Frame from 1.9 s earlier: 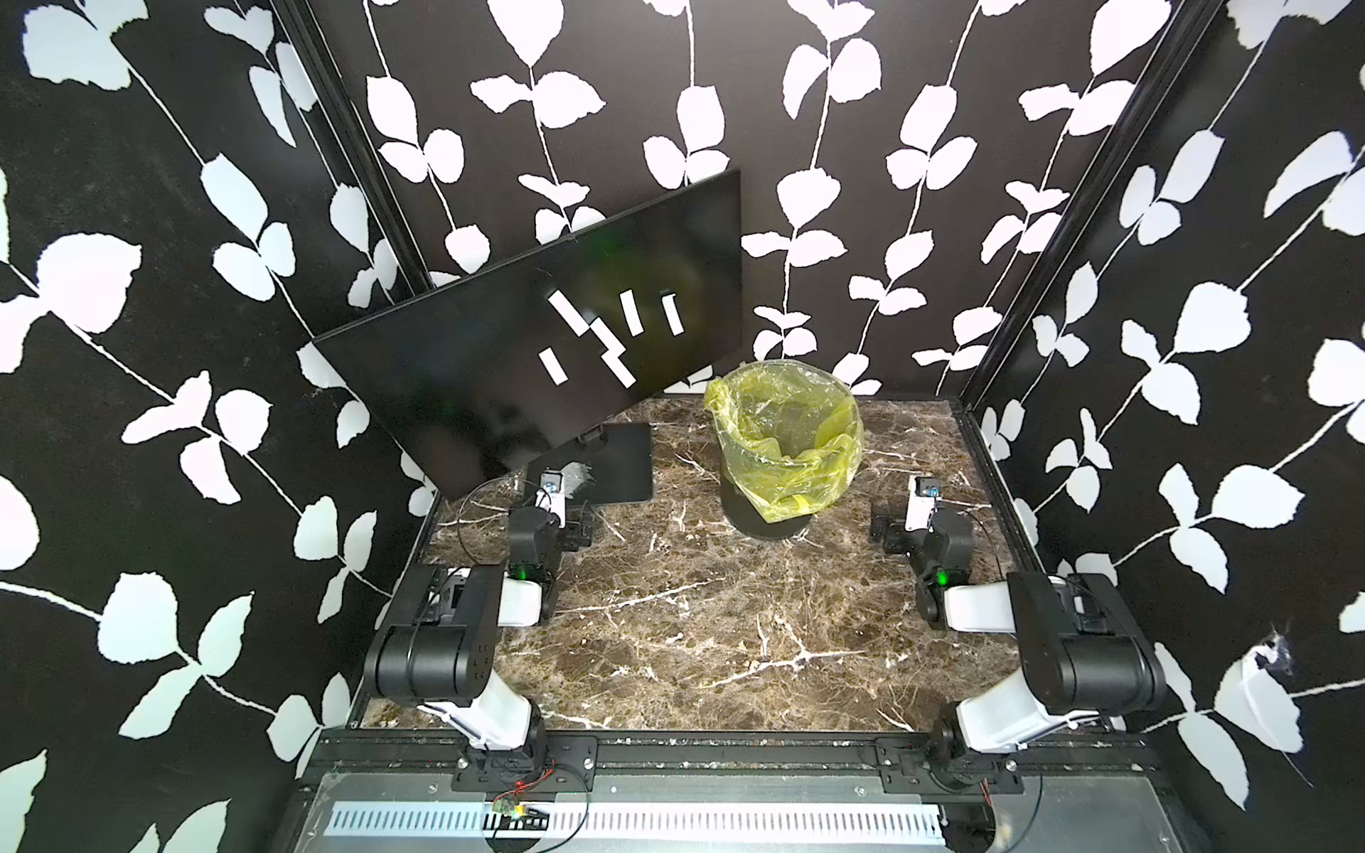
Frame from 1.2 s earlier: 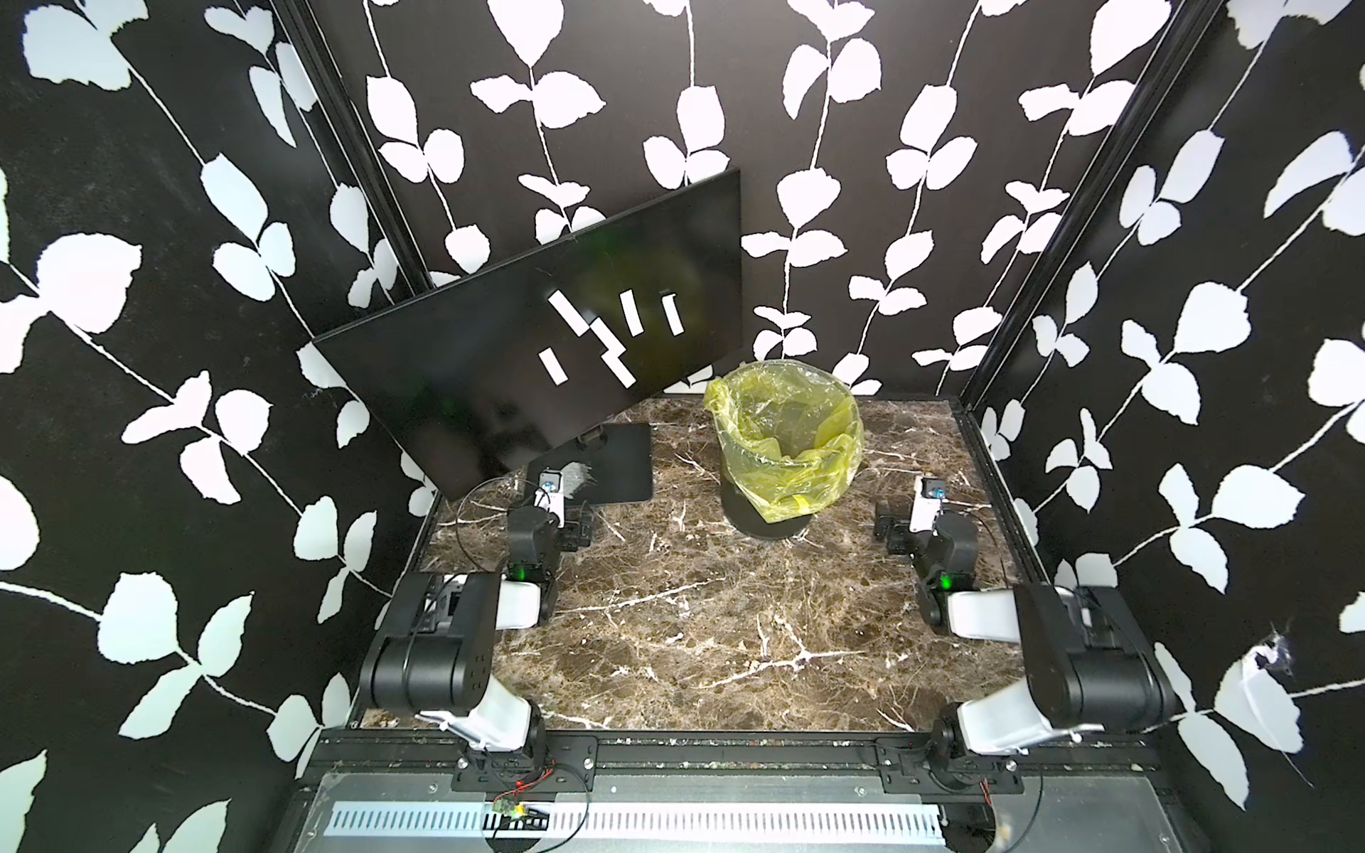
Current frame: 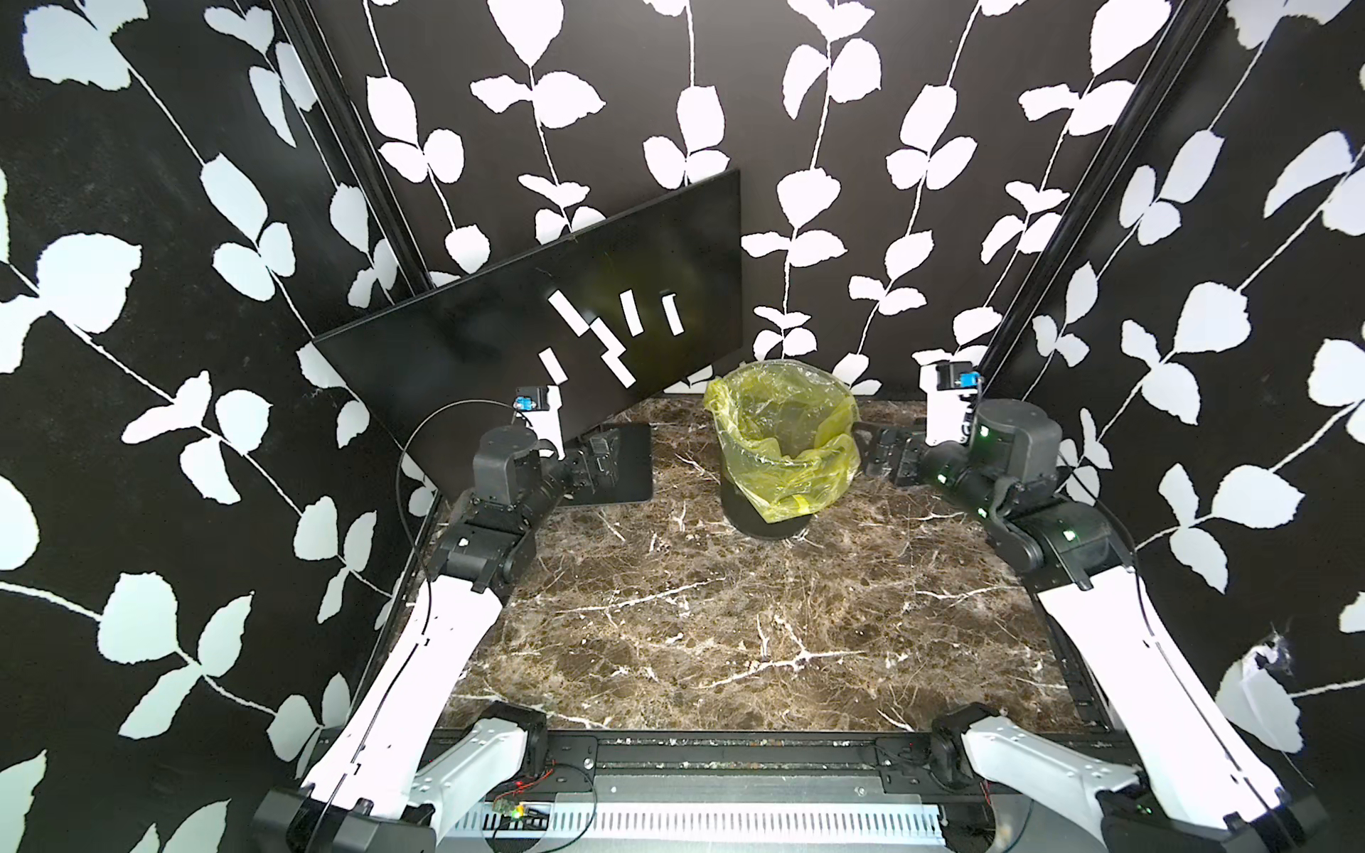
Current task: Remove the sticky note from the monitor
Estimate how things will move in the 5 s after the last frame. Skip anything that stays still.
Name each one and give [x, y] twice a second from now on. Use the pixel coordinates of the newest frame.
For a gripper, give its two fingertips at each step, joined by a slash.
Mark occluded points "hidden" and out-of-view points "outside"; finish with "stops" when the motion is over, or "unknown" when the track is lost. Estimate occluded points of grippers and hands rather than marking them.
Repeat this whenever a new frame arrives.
pale blue sticky note: [567, 311] [567, 311] [567, 311] [567, 311] [567, 311] [567, 311] [568, 312] [592, 318] [676, 333] hidden hidden
left gripper: [576, 429]/[618, 433] [557, 414]/[591, 409] [558, 341]/[591, 329] [567, 316]/[599, 308] [564, 310]/[596, 309] [566, 313]/[592, 313] [574, 317]/[590, 318] [602, 323]/[609, 325] [676, 342]/[683, 346] [707, 354]/[714, 362] [708, 361]/[716, 374]
right gripper: [853, 429]/[864, 444] [791, 399]/[798, 420] [777, 399]/[783, 418] [771, 394]/[777, 413] [758, 396]/[763, 413] [745, 385]/[751, 404] [740, 381]/[747, 400] [748, 383]/[754, 402] [777, 388]/[784, 406] [795, 390]/[801, 407] [805, 389]/[810, 407]

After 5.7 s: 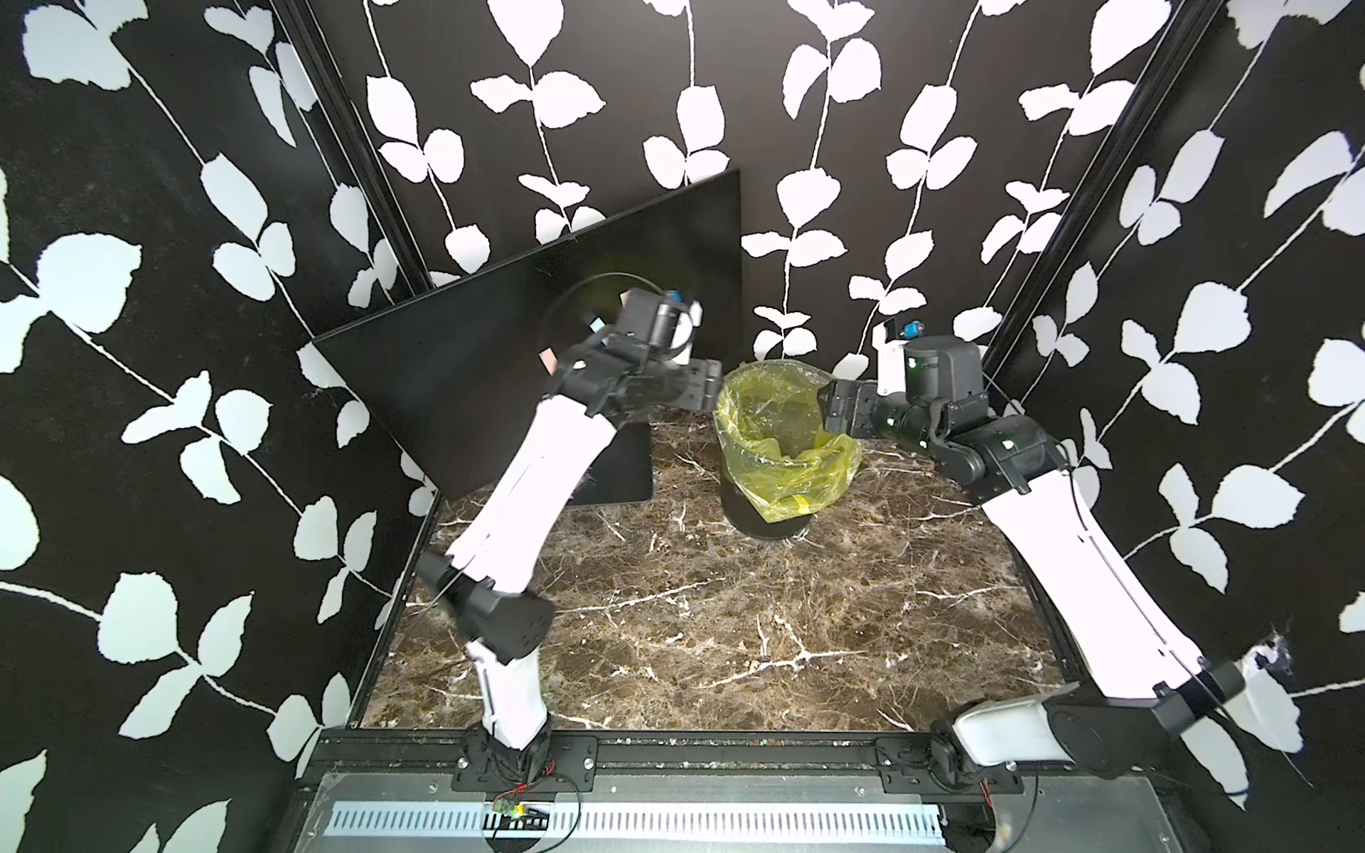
white sticky note: [608, 337] [608, 337] [608, 337] [607, 337] [605, 336] [603, 340] [627, 340] [743, 339] [791, 392] hidden hidden
left gripper: [710, 371]/[719, 392] [627, 380]/[651, 385] [601, 353]/[629, 350] [600, 333]/[620, 329] [610, 342]/[618, 342] [610, 349]/[618, 349] [634, 352]/[642, 353] [743, 355]/[749, 360] [788, 401]/[791, 412] [783, 401]/[776, 433] [640, 405]/[657, 422]
right gripper: [819, 388]/[823, 407] [792, 390]/[798, 407] [786, 388]/[793, 405] [782, 387]/[789, 404] [780, 382]/[787, 399] [778, 383]/[784, 400] [784, 382]/[790, 400] [817, 375]/[822, 395] [826, 377]/[831, 396] [821, 388]/[825, 405] [791, 395]/[798, 414]

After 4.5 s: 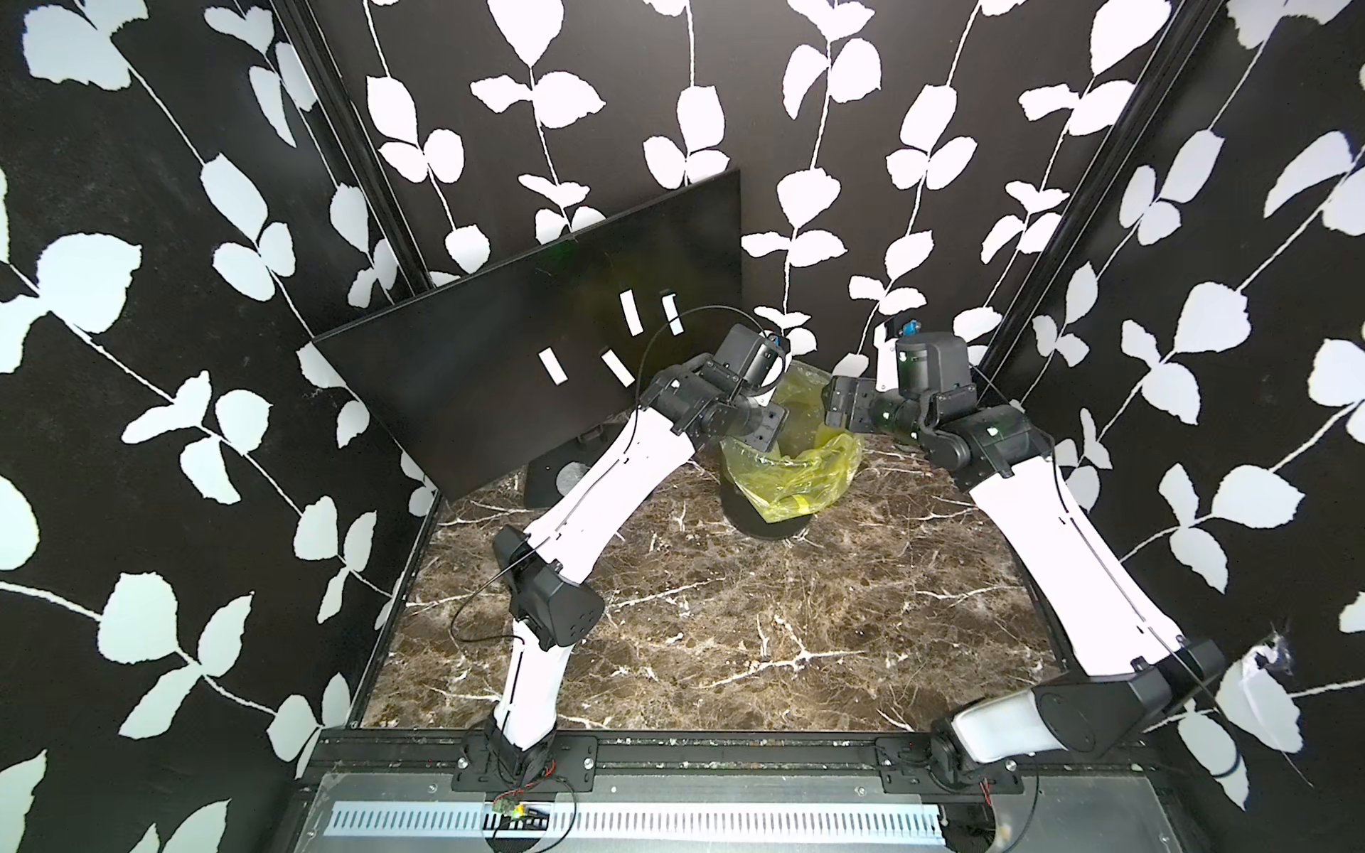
left gripper: [783, 401]/[776, 433] [640, 405]/[657, 422] [565, 426]/[599, 431] [565, 416]/[595, 412] [565, 405]/[592, 394] [566, 400]/[591, 389] [569, 397]/[594, 385] [565, 390]/[591, 380] [567, 384]/[595, 373] stops
right gripper: [821, 388]/[825, 405] [791, 395]/[798, 414] [776, 399]/[783, 416] stops

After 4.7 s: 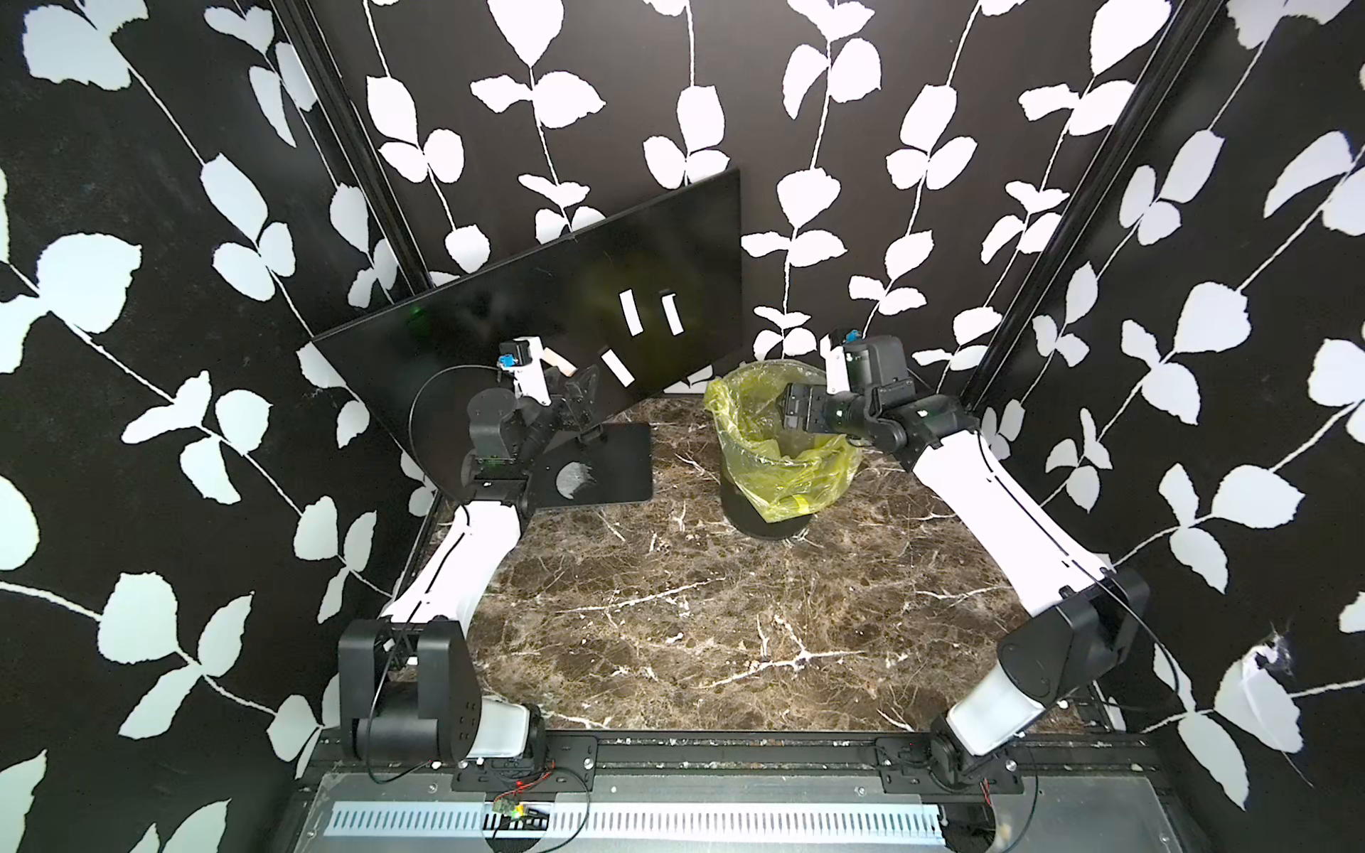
pale pink sticky note: [559, 363] [550, 375] hidden hidden hidden [569, 546] hidden hidden [570, 546] stops
left gripper: [576, 373]/[593, 369] [569, 384]/[587, 377] [565, 384]/[584, 373] [566, 429]/[587, 423] [567, 474]/[589, 472] [566, 519]/[591, 521] [559, 536]/[589, 538] [556, 537]/[587, 541] [562, 533]/[586, 537] stops
right gripper: [776, 395]/[783, 412] [774, 392]/[781, 409] [774, 392]/[781, 409] [775, 396]/[781, 413] [776, 400]/[782, 417] [779, 407]/[785, 424] [785, 415]/[790, 432] stops

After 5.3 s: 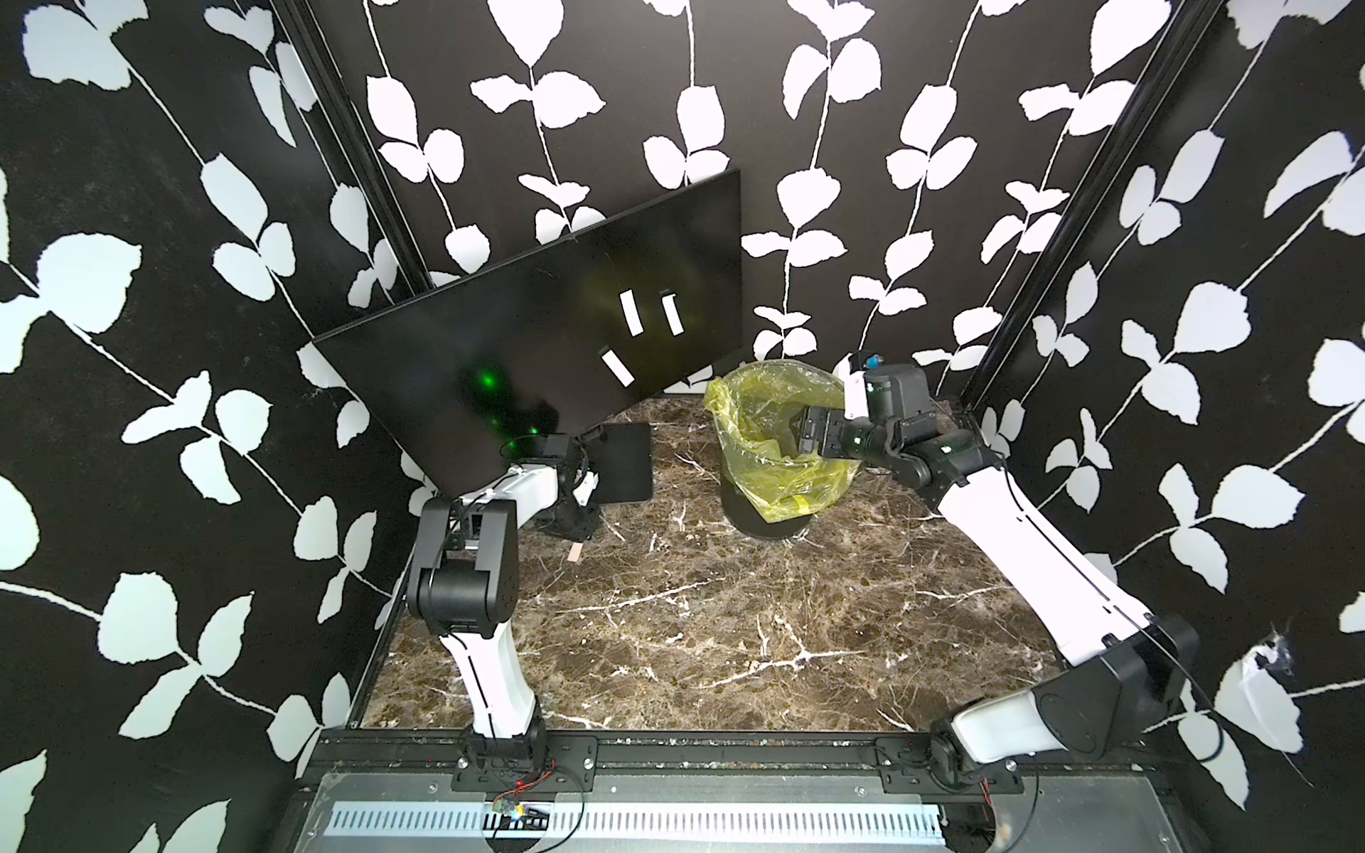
pale pink sticky note: [576, 548] [593, 521] [611, 494] [709, 402] [774, 382] hidden hidden hidden hidden hidden hidden
left gripper: [576, 535]/[582, 537] [592, 508]/[599, 510] [609, 481]/[615, 483] [705, 388]/[710, 391] [779, 368]/[780, 381] [749, 372]/[755, 392] [645, 384]/[670, 391] [613, 383]/[641, 382] [610, 379]/[637, 378] stops
right gripper: [791, 420]/[796, 437] [791, 420]/[796, 437] [791, 420]/[796, 437] [808, 411]/[812, 429] [826, 396]/[831, 415] stops

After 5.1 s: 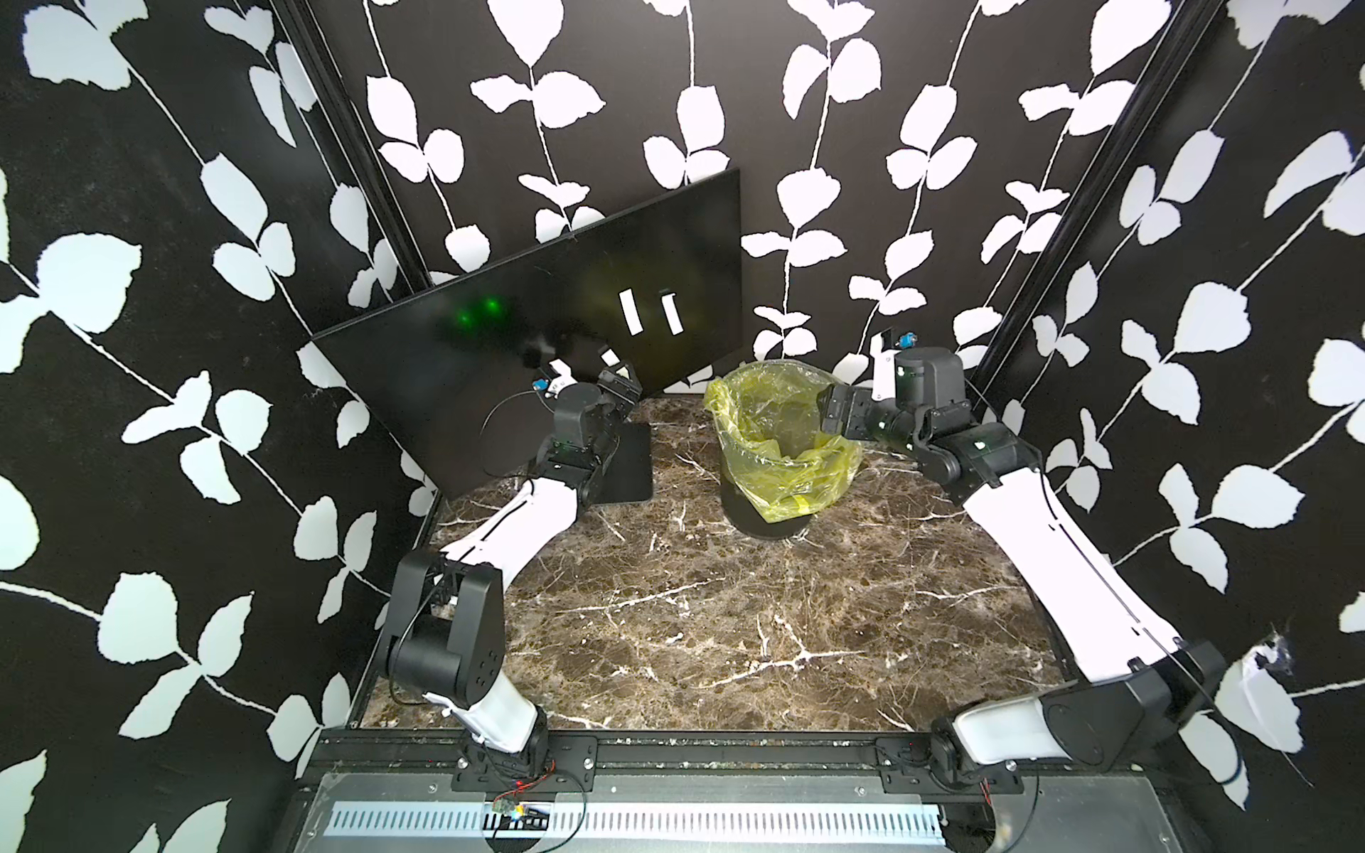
left gripper: [610, 371]/[636, 373] [612, 366]/[634, 370] [620, 369]/[637, 373] [623, 370]/[632, 372] [616, 366]/[624, 368] [663, 374]/[667, 383] [723, 385]/[721, 404] [783, 396]/[776, 425] [687, 350]/[700, 367] [625, 339]/[650, 338] [616, 324]/[642, 326]

